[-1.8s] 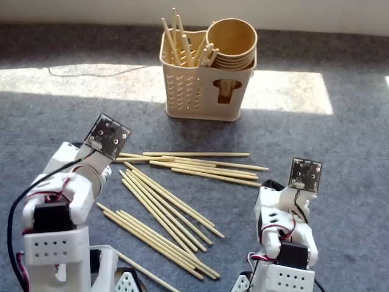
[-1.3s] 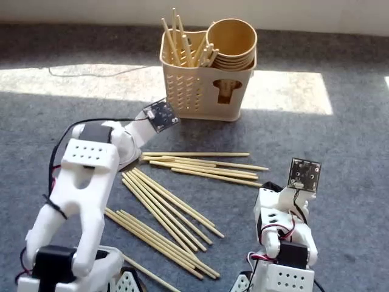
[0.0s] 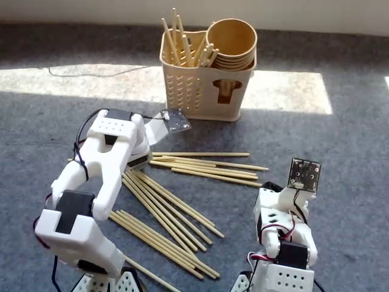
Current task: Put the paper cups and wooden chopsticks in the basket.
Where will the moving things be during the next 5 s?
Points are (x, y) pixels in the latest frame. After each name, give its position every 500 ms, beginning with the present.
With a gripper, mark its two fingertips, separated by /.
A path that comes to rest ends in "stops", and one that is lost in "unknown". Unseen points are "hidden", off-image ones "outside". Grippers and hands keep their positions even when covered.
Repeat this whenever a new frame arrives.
wooden chopstick: (122, 159) (123, 165) (121, 153) hidden hidden hidden hidden hidden hidden (175, 60) (175, 60)
left gripper: (126, 154)/(131, 169) (128, 161)/(130, 165) (125, 149)/(126, 153) (134, 104)/(137, 106) (151, 39)/(155, 40) (162, 2)/(168, 2) (161, 7)/(171, 7) (161, 12)/(173, 12) (155, 27)/(170, 29) (141, 58)/(156, 64) (129, 108)/(140, 119)

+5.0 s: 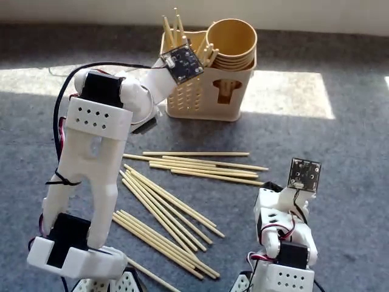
wooden chopstick: (177, 203) (177, 203) (177, 203) (178, 203) (178, 200) (178, 196) (181, 185) hidden (171, 51) (165, 18) (167, 21)
left gripper: (129, 108)/(140, 119) (157, 149)/(160, 165) (175, 173)/(177, 189) (178, 189)/(180, 204) (180, 195)/(181, 204) (182, 195)/(182, 199) (184, 183)/(185, 187) (185, 139)/(186, 143) (176, 71)/(179, 73) (162, 3)/(167, 4) (162, 0)/(167, 0)
right gripper: (270, 184)/(275, 186) (284, 186)/(289, 188) stops

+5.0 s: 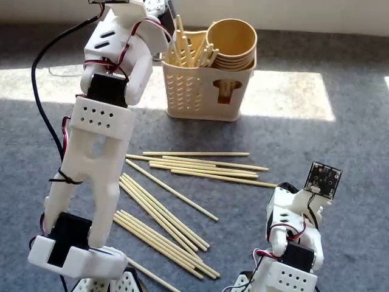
wooden chopstick: (167, 21) (168, 40) (171, 50) (173, 59) stops
left gripper: (162, 0)/(167, 0) (156, 0)/(161, 1) (155, 21)/(166, 23) (157, 45)/(172, 48) (170, 80)/(182, 87) (182, 116)/(192, 127) (198, 156)/(203, 169) (197, 185)/(200, 199) (185, 192)/(187, 207) (180, 193)/(181, 202) (177, 192)/(178, 196)

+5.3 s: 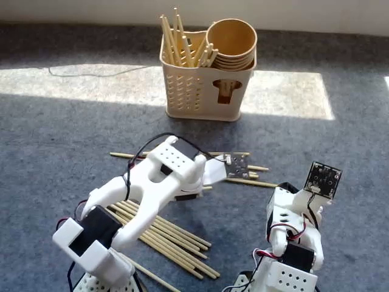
wooden chopstick: (159, 189) (163, 179) (172, 160) hidden hidden (165, 24) (167, 25) (170, 41) (173, 58) stops
left gripper: (174, 187)/(174, 191) (179, 176)/(179, 181) (187, 156)/(187, 160) (181, 108)/(184, 112) (173, 58)/(177, 61) (160, 6)/(164, 7) (161, 3)/(166, 3) (158, 17)/(168, 18) (156, 32)/(169, 33) (148, 46)/(163, 47) (133, 60)/(149, 62)

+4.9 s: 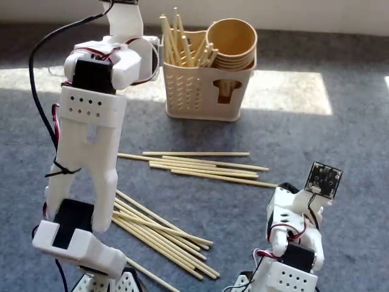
wooden chopstick: (159, 226) (159, 226) (159, 226) (159, 226) (159, 223) (159, 221) (160, 219) (161, 214) (163, 211) hidden (195, 90)
wooden chopstick: (152, 221) (152, 221) (152, 221) (152, 220) (153, 219) (153, 217) (154, 216) (153, 214) stops
left gripper: (136, 50)/(152, 52) (121, 99)/(136, 104) (137, 138)/(149, 147) (150, 173)/(160, 184) (154, 189)/(160, 199) (157, 206)/(161, 213) (160, 217)/(162, 221) (162, 212)/(164, 216) (164, 200)/(166, 204) (168, 154)/(171, 158) (182, 99)/(186, 101)

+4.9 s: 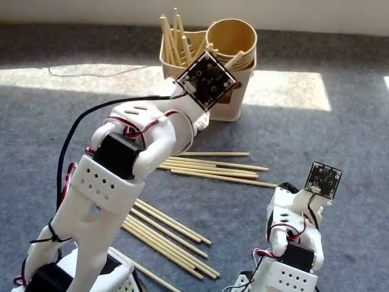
wooden chopstick: (198, 96) (183, 68) (169, 41) (160, 27) (161, 35) (168, 55) (171, 64) (171, 64) hidden (171, 64) (171, 64)
left gripper: (184, 108)/(187, 111) (176, 63)/(180, 65) (168, 18)/(173, 18) (158, 0)/(163, 0) (154, 9)/(162, 9) (149, 30)/(162, 31) (142, 57)/(158, 58) (146, 84)/(162, 88) (149, 113)/(163, 120) (157, 150)/(169, 160) (156, 180)/(164, 193)

